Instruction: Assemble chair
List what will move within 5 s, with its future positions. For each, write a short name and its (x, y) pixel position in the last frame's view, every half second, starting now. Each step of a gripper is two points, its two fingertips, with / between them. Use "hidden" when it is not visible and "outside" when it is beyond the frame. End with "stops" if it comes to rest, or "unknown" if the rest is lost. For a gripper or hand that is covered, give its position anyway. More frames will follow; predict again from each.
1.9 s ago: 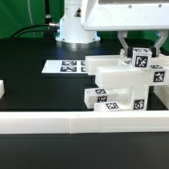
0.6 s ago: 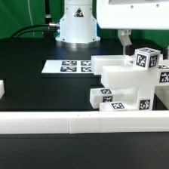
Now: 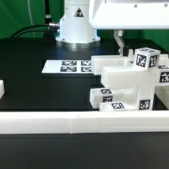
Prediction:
gripper: (129, 55)/(167, 57) (126, 57)/(162, 56) (132, 57)/(155, 56) (135, 57)/(152, 56) (139, 57)/(156, 58) (143, 57)/(159, 58) (131, 56)/outside (131, 56)/outside (123, 51)/(162, 53) (132, 51)/outside (134, 55)/(167, 52)

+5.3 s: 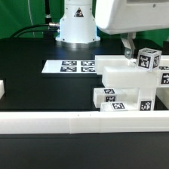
white chair assembly: (140, 81) (140, 81) (139, 81) (136, 81) (137, 81) (139, 81) (137, 81) stops
white cube nut with markers: (149, 59) (150, 59) (149, 59) (142, 60) (138, 60) (135, 59) (132, 58) stops
gripper: (136, 57)/(165, 52) (141, 59)/(158, 56) (140, 58)/(153, 56) (131, 58)/(148, 58) (130, 57)/(147, 59) (130, 56)/(144, 59) (126, 51)/(155, 58) (126, 33)/(163, 35) (133, 31)/outside (139, 27)/outside (139, 27)/outside

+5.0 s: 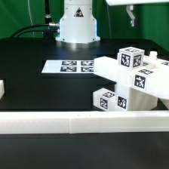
white cube nut with markers: hidden hidden hidden hidden hidden hidden hidden hidden (143, 35) (153, 33) (153, 35)
gripper: (139, 27)/outside (135, 34)/(163, 33) (121, 57)/(148, 57) (119, 65)/(145, 65) (120, 74)/(145, 75) (119, 75)/(142, 76) (123, 75)/(134, 76) (126, 66)/(137, 66) (139, 30)/(151, 29) (145, 34)/(158, 33) (147, 44)/(161, 43)

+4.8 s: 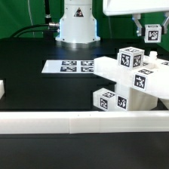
white cube nut with markers: (153, 34) (153, 37) (154, 39) (156, 42) (156, 44) (156, 45) (156, 44) (155, 45) (154, 47) (153, 49) (152, 49)
gripper: (146, 36)/(159, 35) (146, 44)/(159, 43) (145, 40)/(158, 39) (148, 46)/(162, 45) (147, 46)/(162, 46) (147, 46)/(162, 46) (147, 45)/(161, 44) (146, 47)/(160, 46) (145, 51)/(159, 50) stops

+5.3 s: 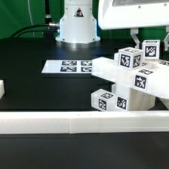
white chair assembly: (135, 81) (135, 81) (132, 79) (133, 79) (137, 81) (145, 82) (146, 82) (149, 82) stops
white cube nut with markers: (131, 59) (130, 59) (125, 55) (131, 59) (154, 65) (167, 63) (167, 63) hidden hidden hidden hidden
white cube nut with markers: (151, 49) (149, 49) (148, 49) (152, 50) (156, 53) (158, 54) (158, 54) (163, 55) (165, 55) stops
gripper: (144, 51)/(159, 51) (146, 51)/(160, 50) (147, 51)/(159, 50) (144, 51)/(163, 50) (137, 51)/(167, 49) (133, 53)/(165, 50) (133, 52)/(165, 50) (114, 37)/(149, 33) (113, 38)/(148, 34) (101, 41)/(135, 37) (93, 45)/(126, 42)

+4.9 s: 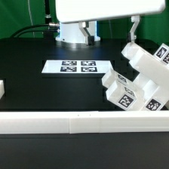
white chair assembly: (151, 82) (151, 82) (150, 82) (150, 82) (146, 82) (140, 82) (137, 82) stops
white cube nut with markers: hidden hidden hidden hidden (164, 63) (150, 61) (145, 60) stops
white cube nut with markers: (165, 55) (165, 55) (163, 54) (162, 53) (155, 52) (140, 51) (134, 51) stops
gripper: (94, 44)/(127, 42) (94, 44)/(127, 41) (97, 40)/(131, 37) (100, 45)/(134, 42) (86, 49)/(119, 47) (65, 56)/(97, 56) (68, 50)/(100, 49) (80, 35)/(114, 32) (97, 32)/(132, 28) (105, 32)/(139, 30) (117, 37)/(146, 33)

